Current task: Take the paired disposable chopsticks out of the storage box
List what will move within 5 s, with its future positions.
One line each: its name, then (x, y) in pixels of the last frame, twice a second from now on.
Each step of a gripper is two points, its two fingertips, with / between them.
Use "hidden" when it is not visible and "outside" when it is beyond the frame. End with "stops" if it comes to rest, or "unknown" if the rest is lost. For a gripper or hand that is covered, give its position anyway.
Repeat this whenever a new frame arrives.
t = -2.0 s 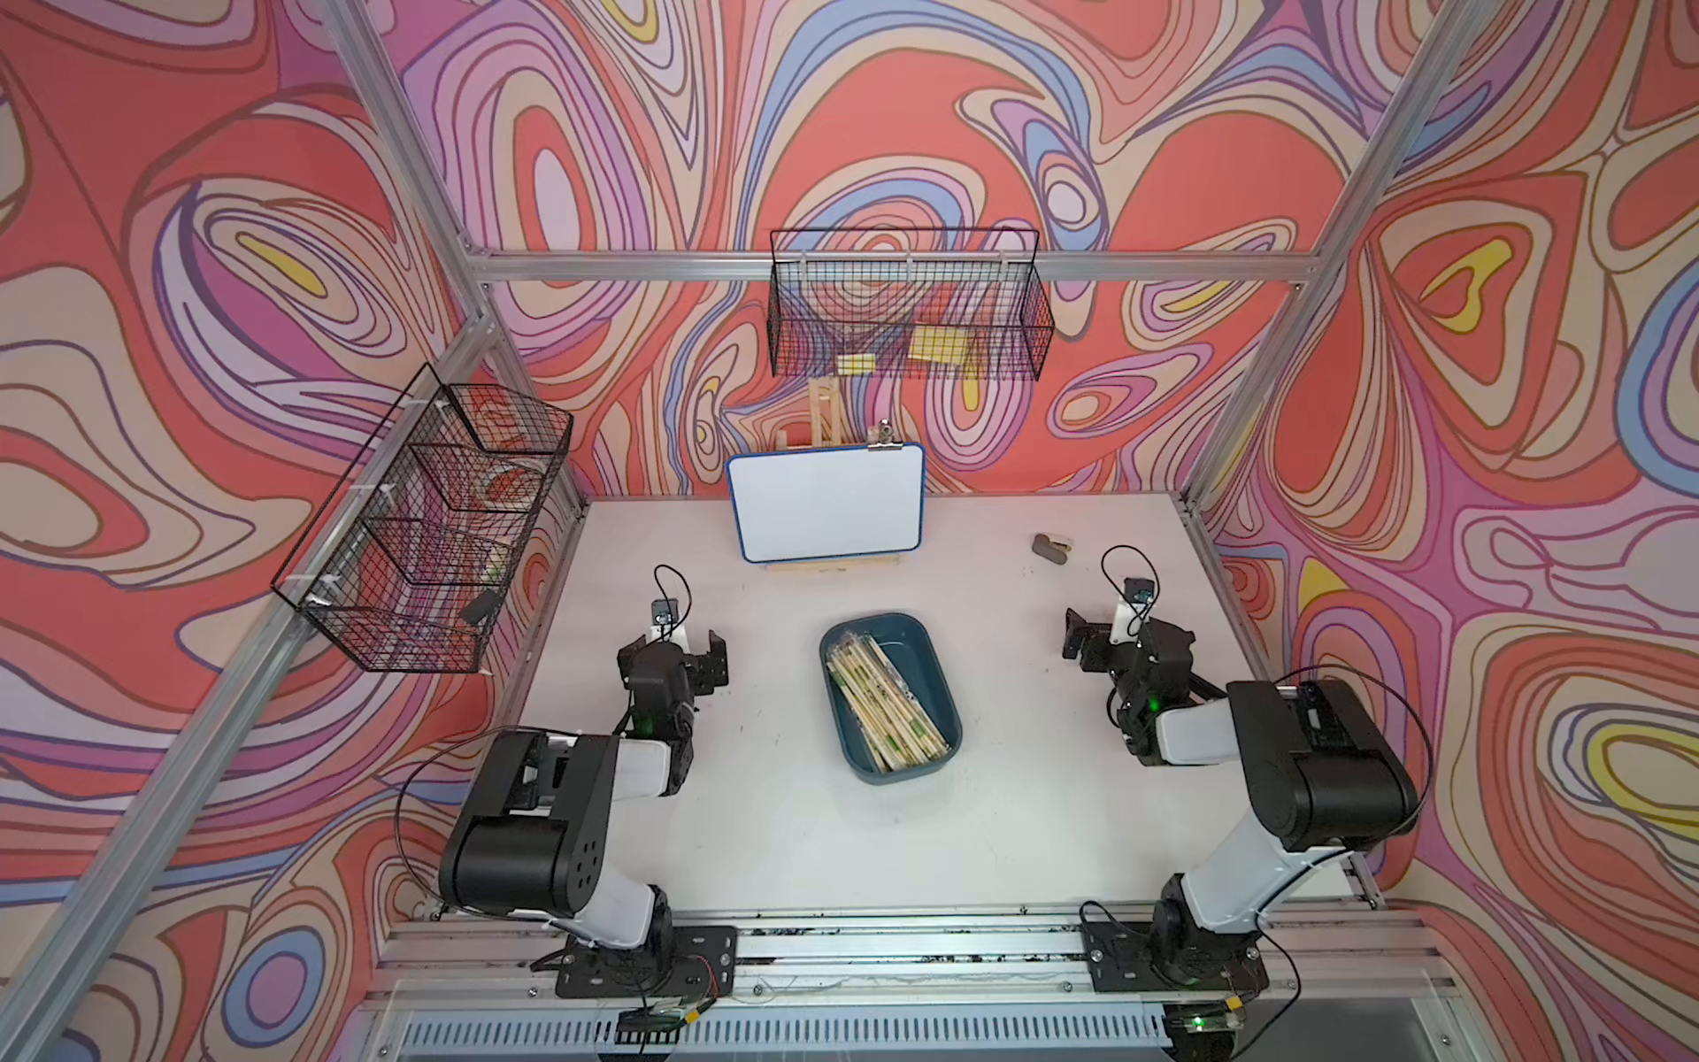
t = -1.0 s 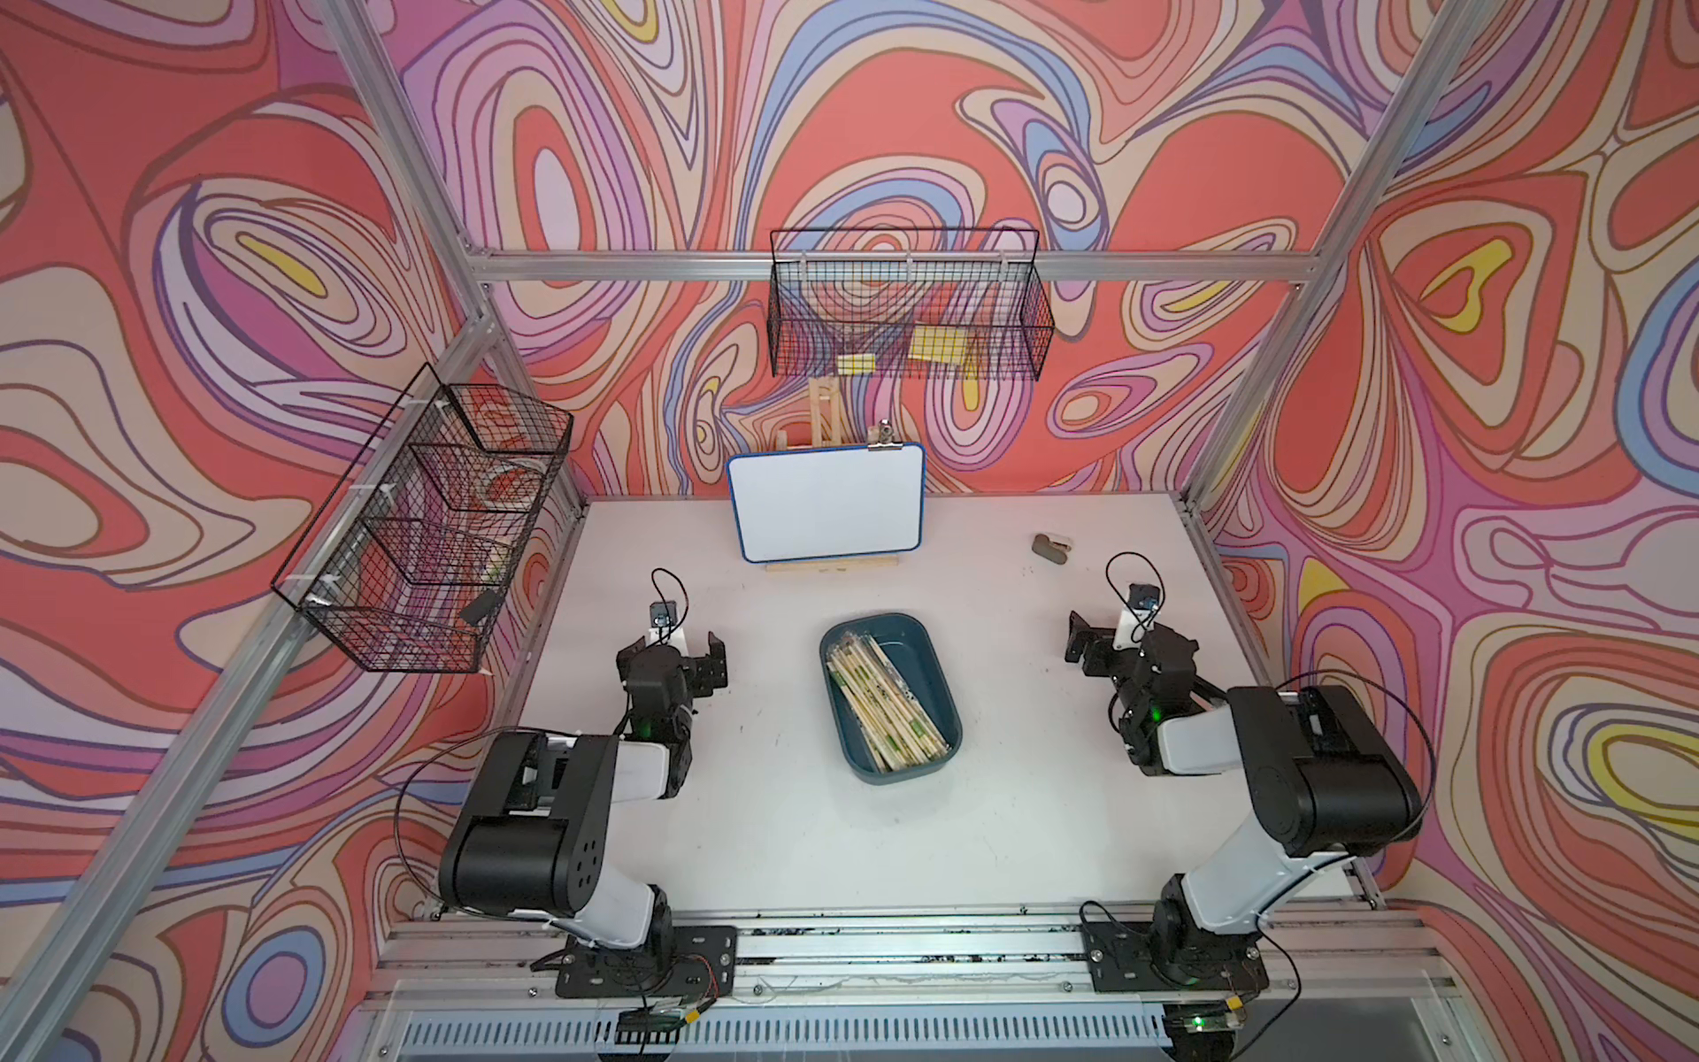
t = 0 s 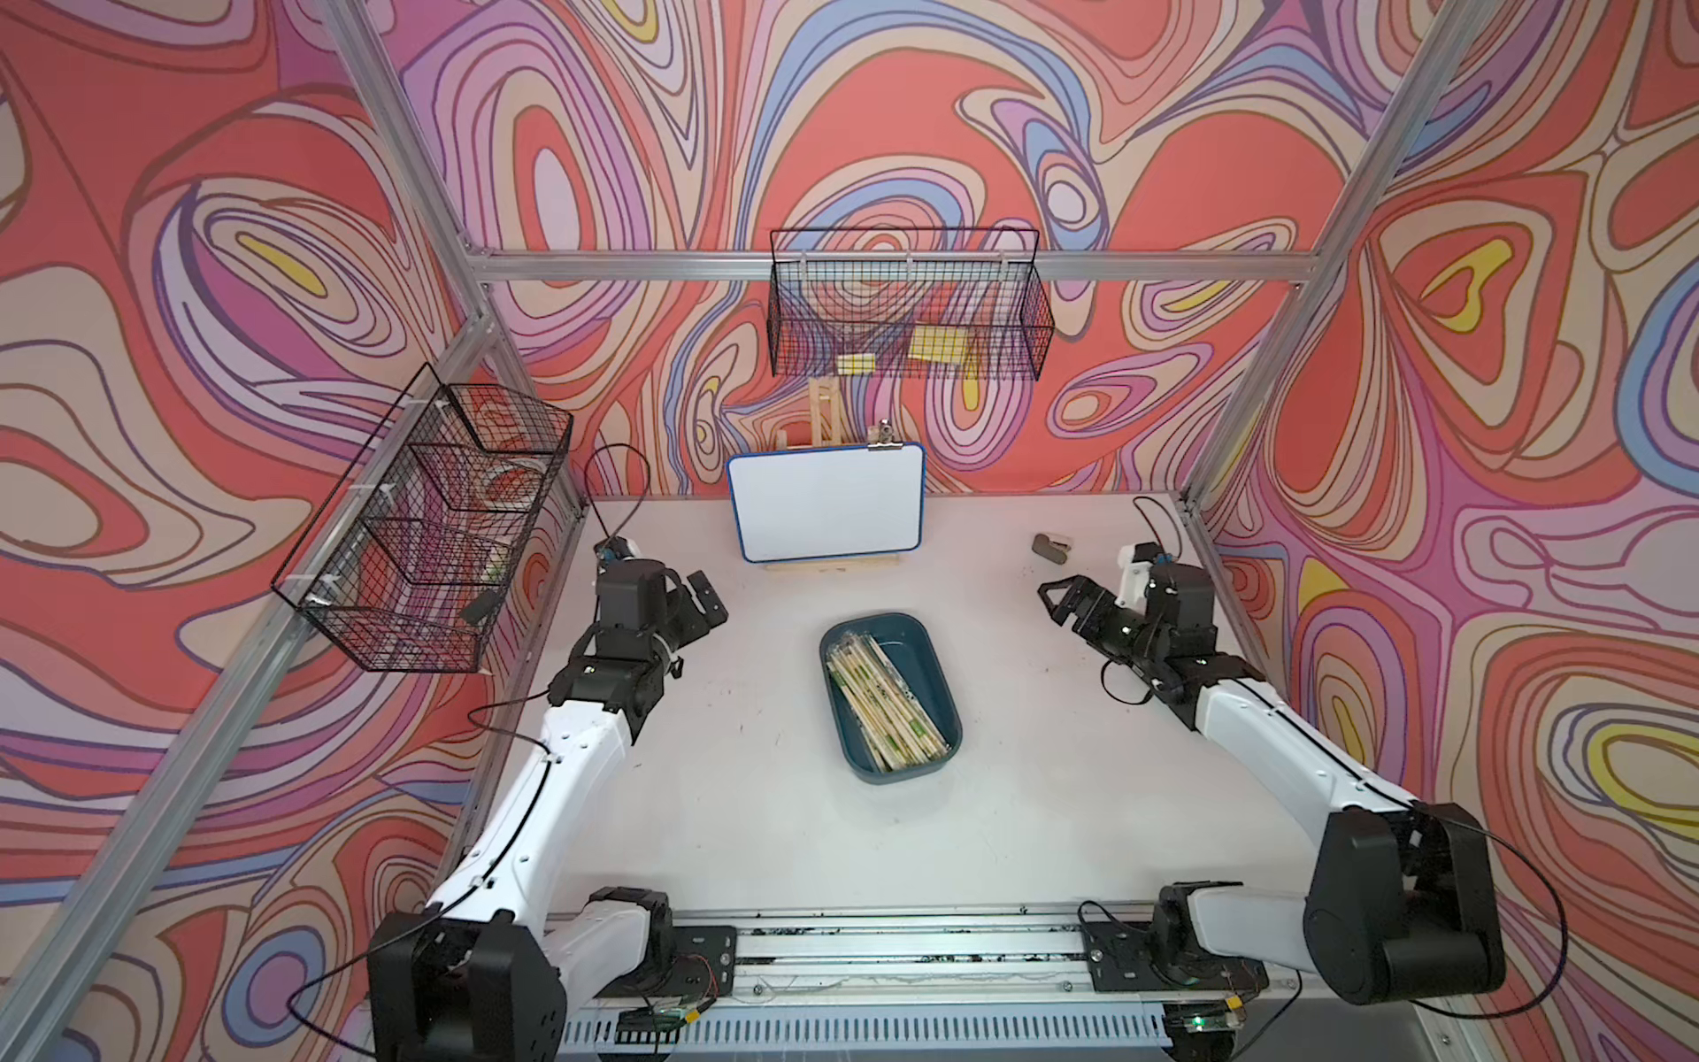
teal storage box: (889, 696) (889, 696) (836, 698) stops
wrapped chopstick pair: (887, 701) (887, 701) (836, 704) (836, 704) (836, 704) (836, 704) (836, 704) (837, 704) (840, 704) (846, 699) (862, 689)
wrapped chopstick pair: (895, 698) (895, 698) (844, 701) stops
wrapped chopstick pair: (884, 704) (884, 704) (834, 706) stops
wrapped chopstick pair: (889, 704) (889, 704) (839, 704) stops
left gripper: (698, 573)/(725, 616) (783, 653)/(796, 701) (767, 645)/(781, 690) (743, 627)/(765, 668) (727, 622)/(753, 660) stops
right gripper: (1043, 584)/(1054, 621) (948, 650)/(934, 682) (863, 677)/(849, 704) (869, 650)/(865, 684) (846, 681)/(834, 697) (837, 701)/(819, 708) (839, 708)/(820, 712) (838, 710)/(821, 713) (835, 708)/(824, 710) (838, 697)/(830, 699) (851, 676)/(843, 678)

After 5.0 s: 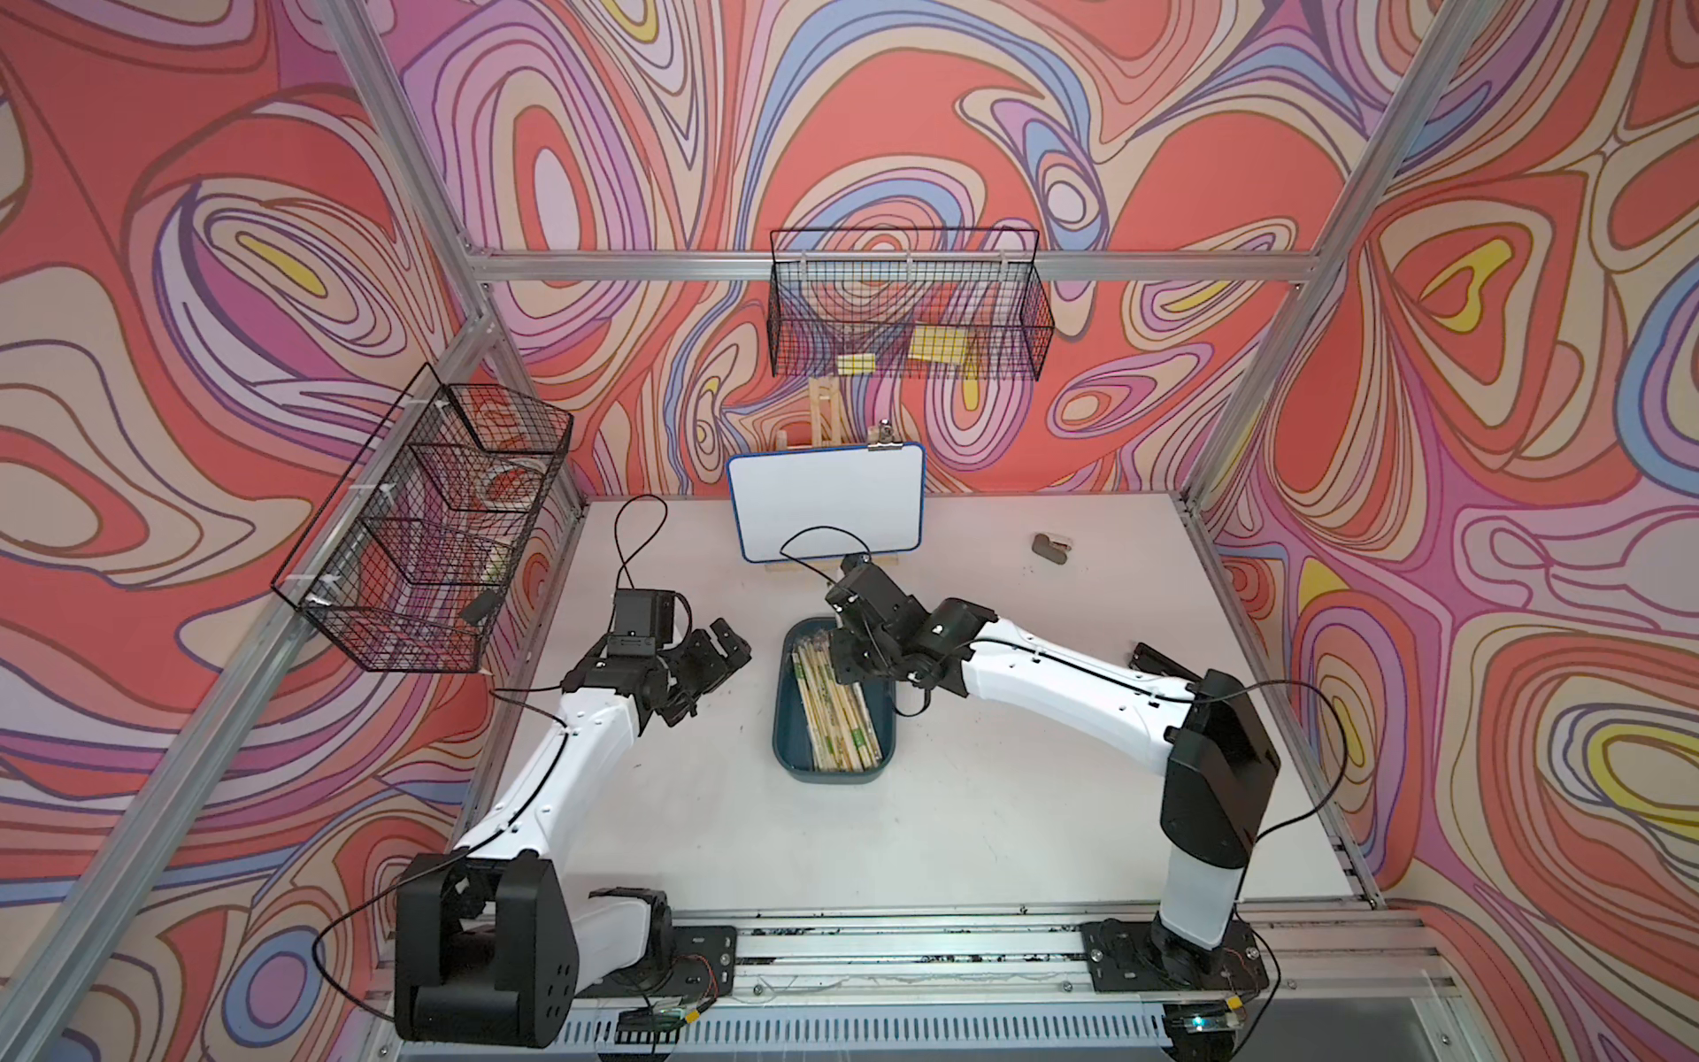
wrapped chopstick pair: (857, 688) (921, 703) (985, 718) (1015, 730) stops
left gripper: (722, 621)/(749, 656) (734, 631)/(759, 669) (746, 641)/(770, 682) (754, 642)/(777, 685) (756, 635)/(776, 678) (754, 626)/(773, 669) stops
right gripper: (847, 674)/(839, 677) (906, 695)/(898, 696) (965, 715)/(957, 716) (996, 725)/(981, 725) (967, 692)/(952, 700) (910, 630)/(905, 655) (849, 649)/(845, 671) (849, 678)/(832, 682) stops

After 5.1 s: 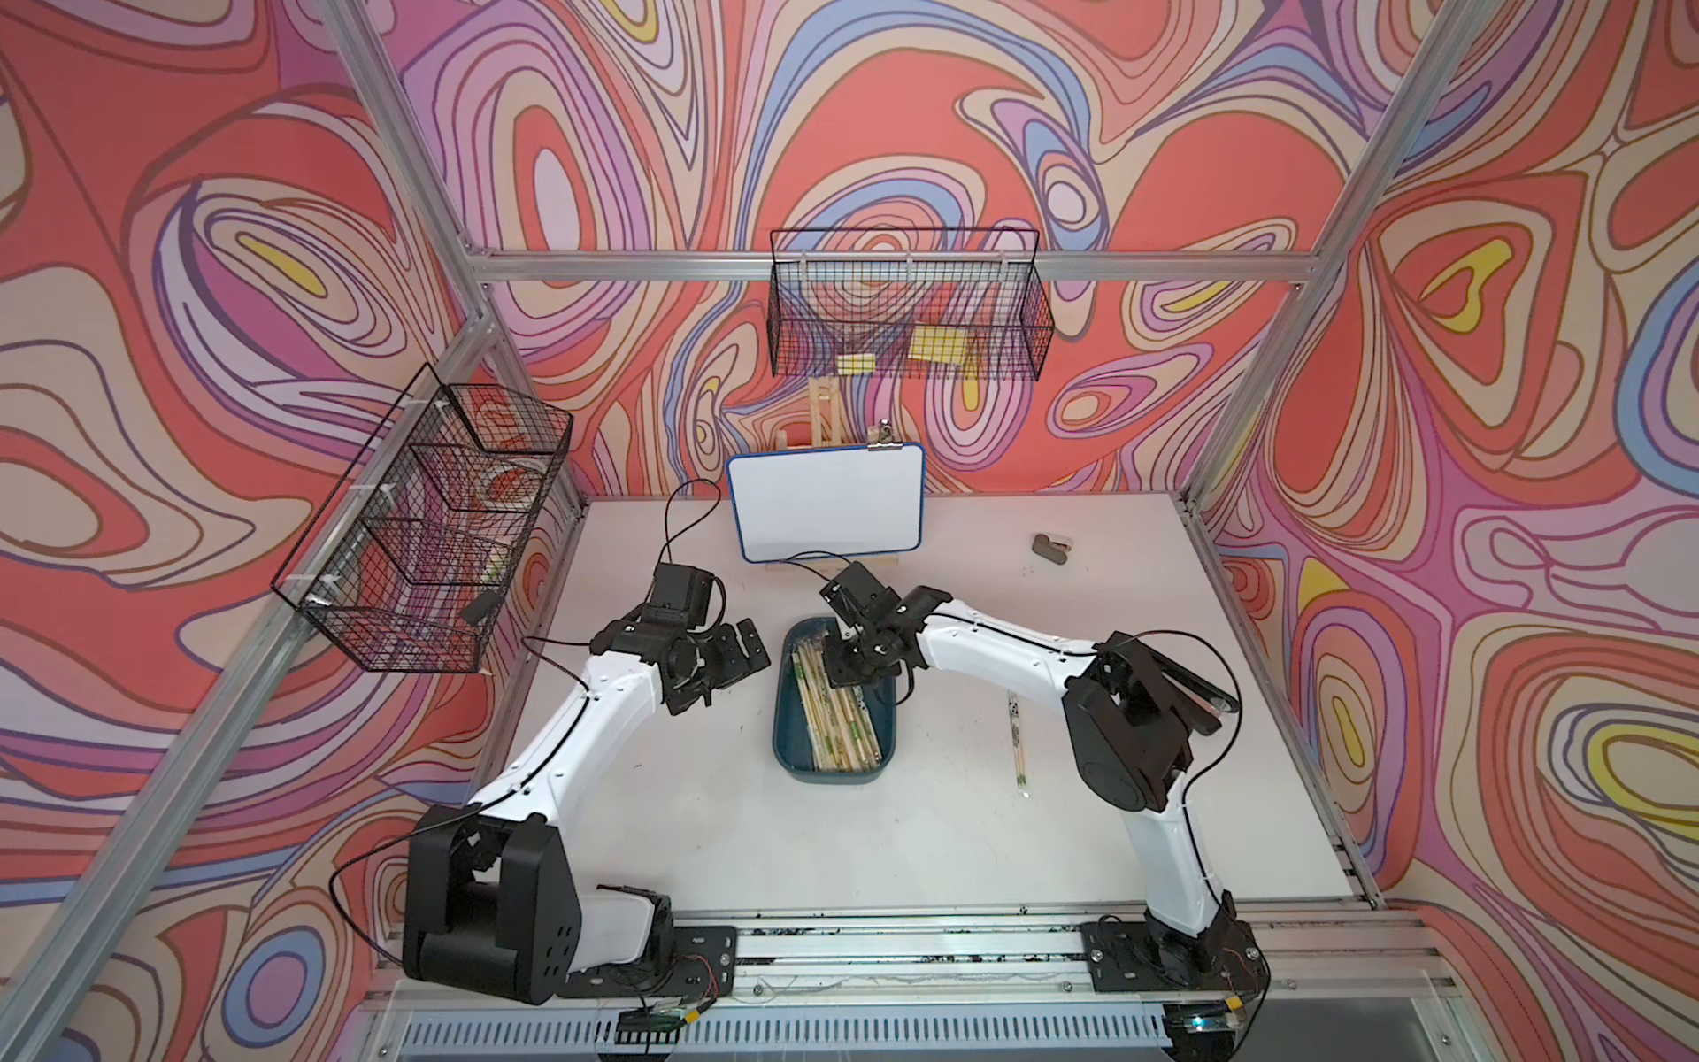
wrapped chopstick pair: (847, 698) (860, 688) (906, 693) (961, 708) (988, 718) (1000, 724) stops
right gripper: (842, 682)/(834, 682) (851, 662)/(843, 662) (898, 667)/(890, 667) (948, 685)/(940, 685) (972, 696)/(964, 696) (982, 703)/(974, 703) (985, 706)/(977, 706) (989, 706)/(970, 706) (969, 676)/(951, 676) (890, 675)/(874, 677) (845, 685)/(829, 688)

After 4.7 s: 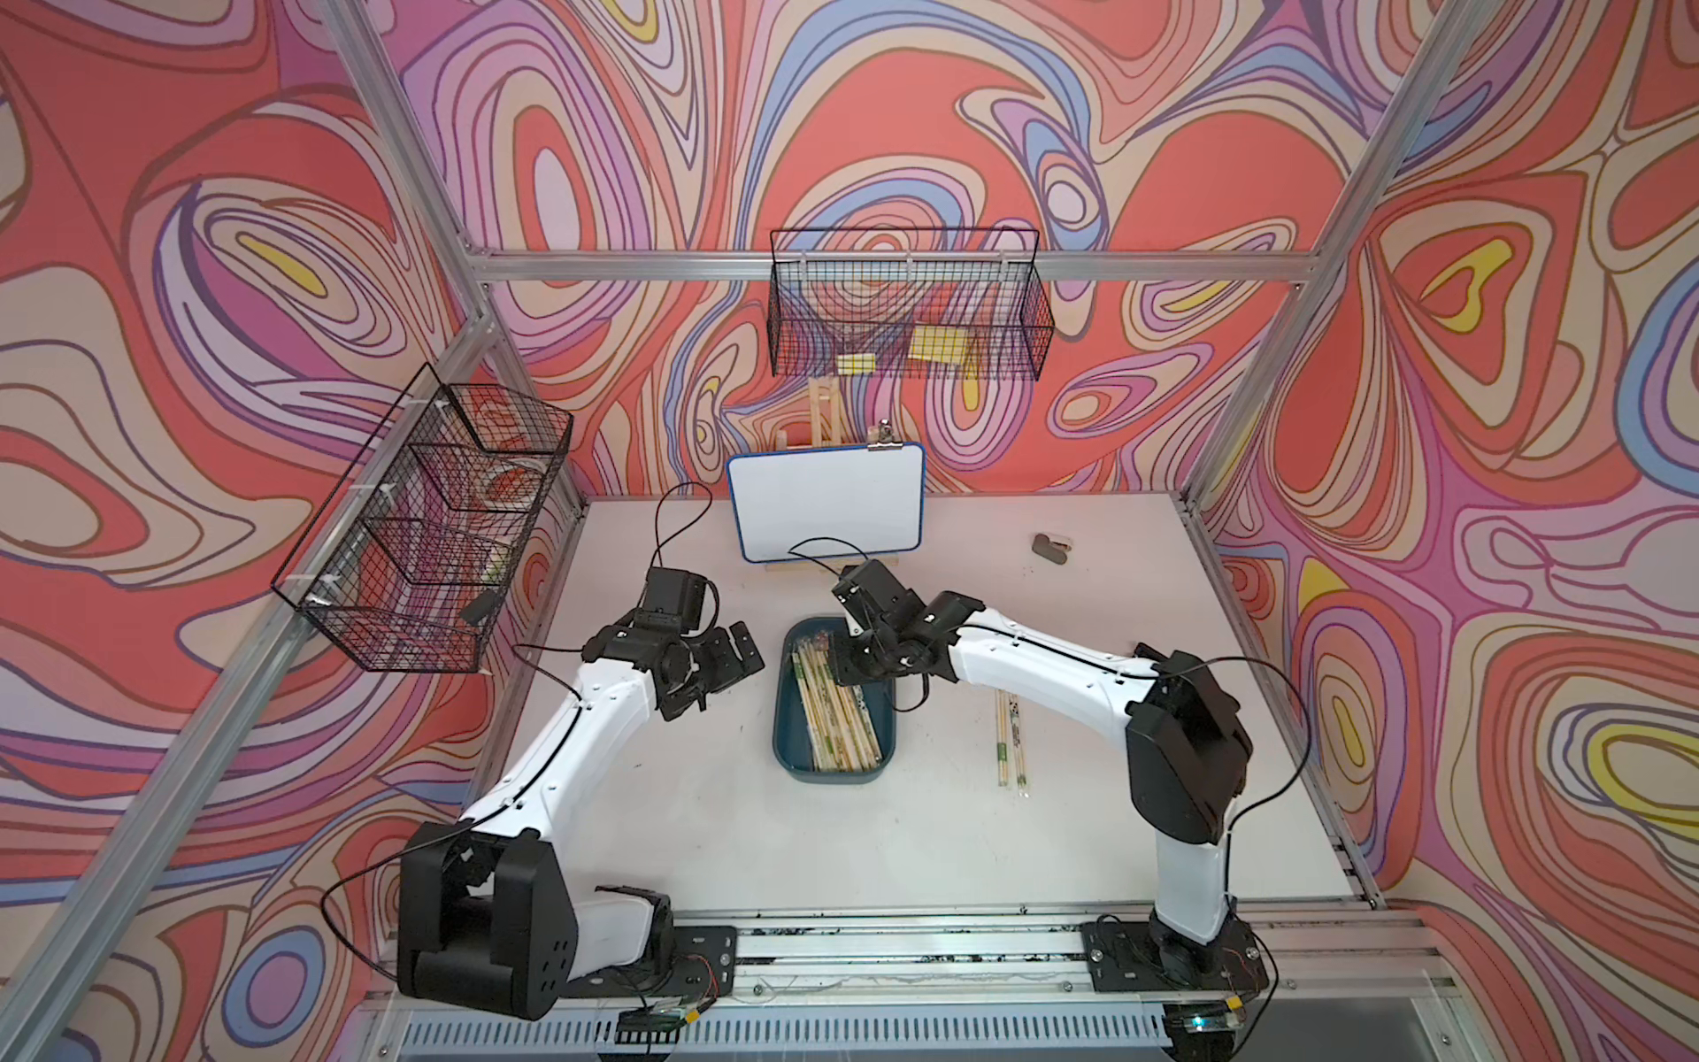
wrapped chopstick pair: (834, 706) (834, 706) (834, 706) (834, 706) (834, 706) (834, 706) (839, 700) (853, 695) (898, 705) (944, 714) (983, 723)
right gripper: (849, 677)/(834, 680) (842, 693)/(824, 696) (834, 709)/(815, 712) (836, 706)/(818, 709) (839, 704)/(820, 706) (834, 710)/(825, 711) (835, 697)/(827, 697) (845, 684)/(837, 684) (888, 693)/(880, 693) (932, 702)/(924, 702) (968, 710)/(960, 710)

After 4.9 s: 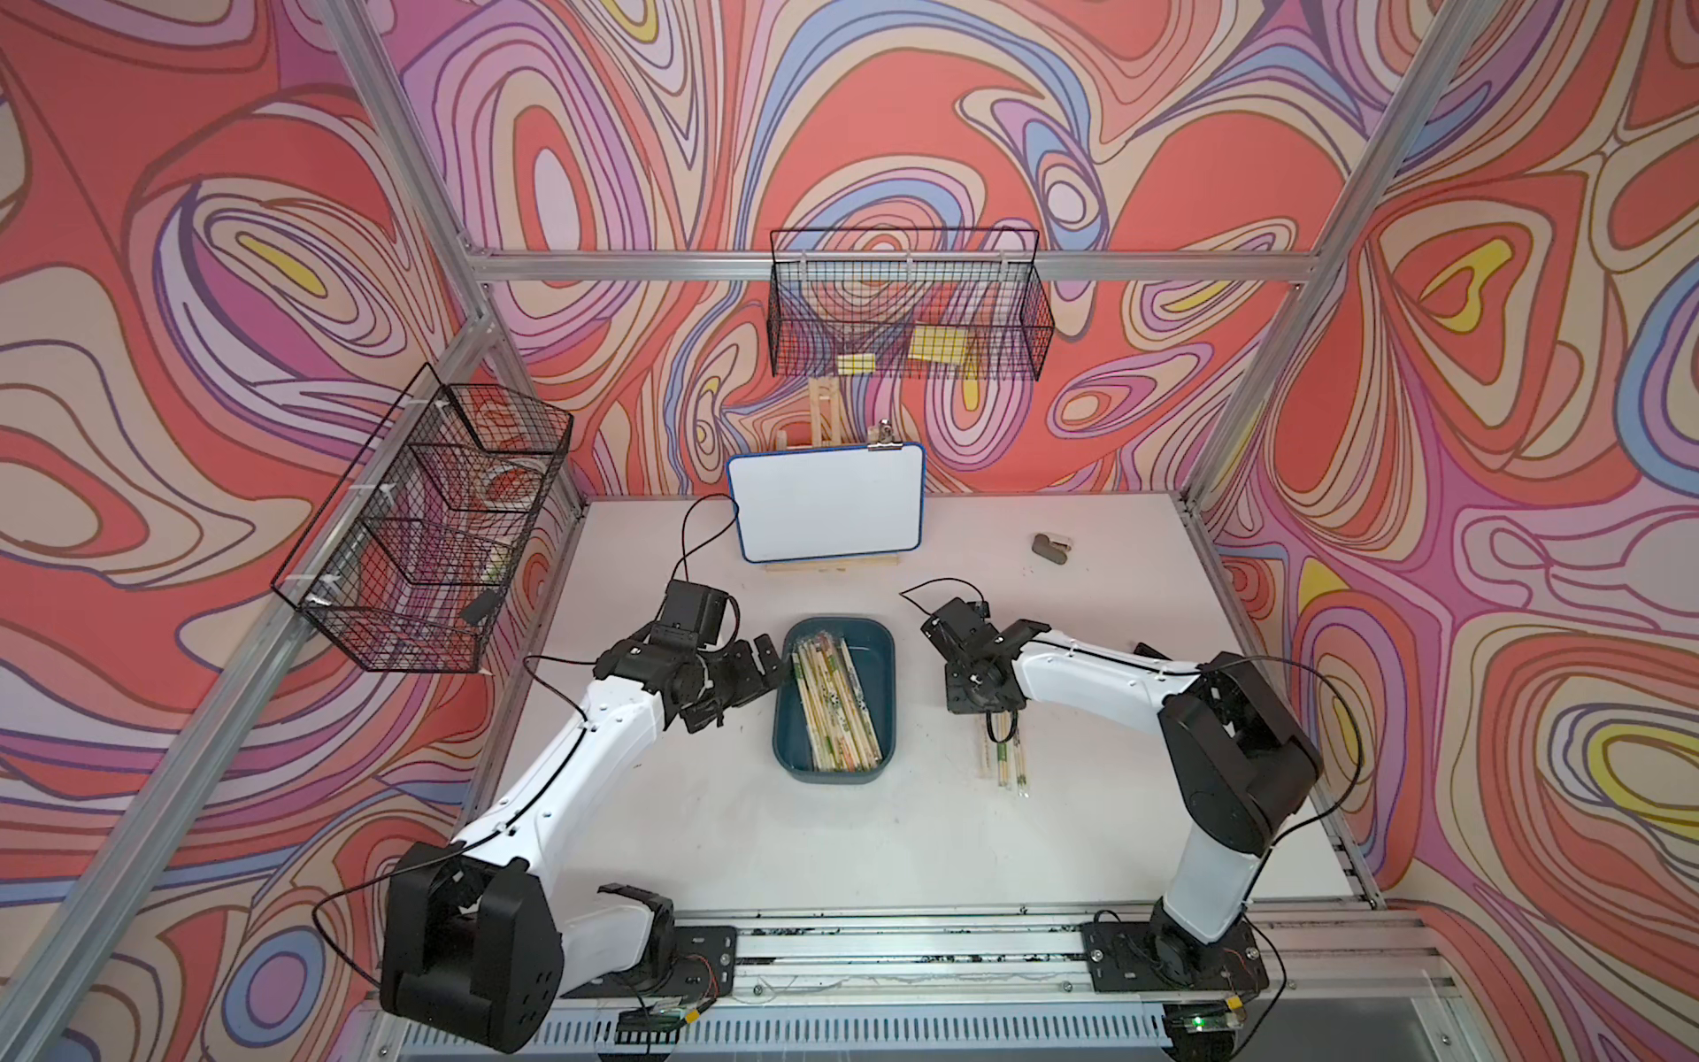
right gripper: (966, 709)/(958, 709) (976, 716)/(968, 716) (977, 709)/(966, 709) (974, 692)/(956, 692) (953, 665)/(935, 672) (907, 623)/(897, 645) (853, 623)/(849, 653) (834, 672)/(823, 687) (838, 696)/(819, 698) stops

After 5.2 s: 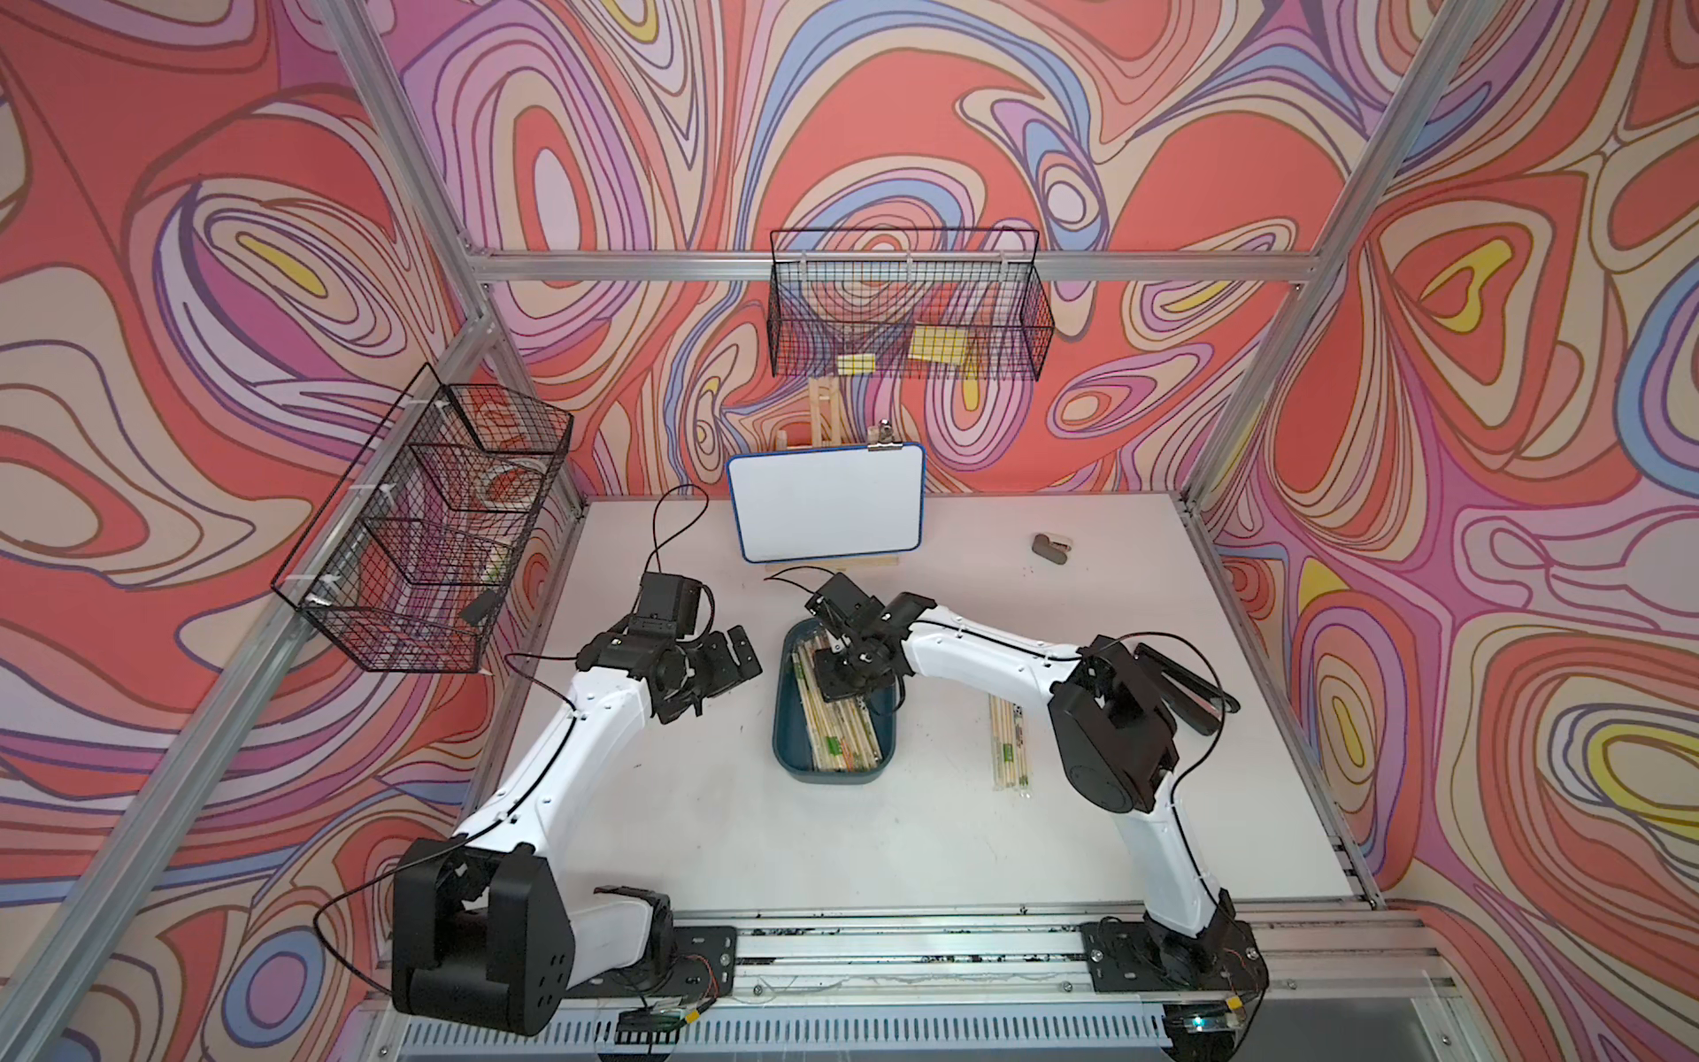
wrapped chopstick pair: (842, 696) (885, 677) (927, 680) (958, 707) (978, 723) (986, 729) stops
right gripper: (834, 696)/(826, 696) (877, 667)/(869, 667) (915, 667)/(907, 667) (939, 696)/(931, 696) (955, 714)/(947, 714) (964, 721)/(951, 721) (959, 712)/(939, 712) (935, 688)/(917, 687) (903, 667)/(887, 665) (860, 667)/(843, 667) (851, 678)/(833, 678)

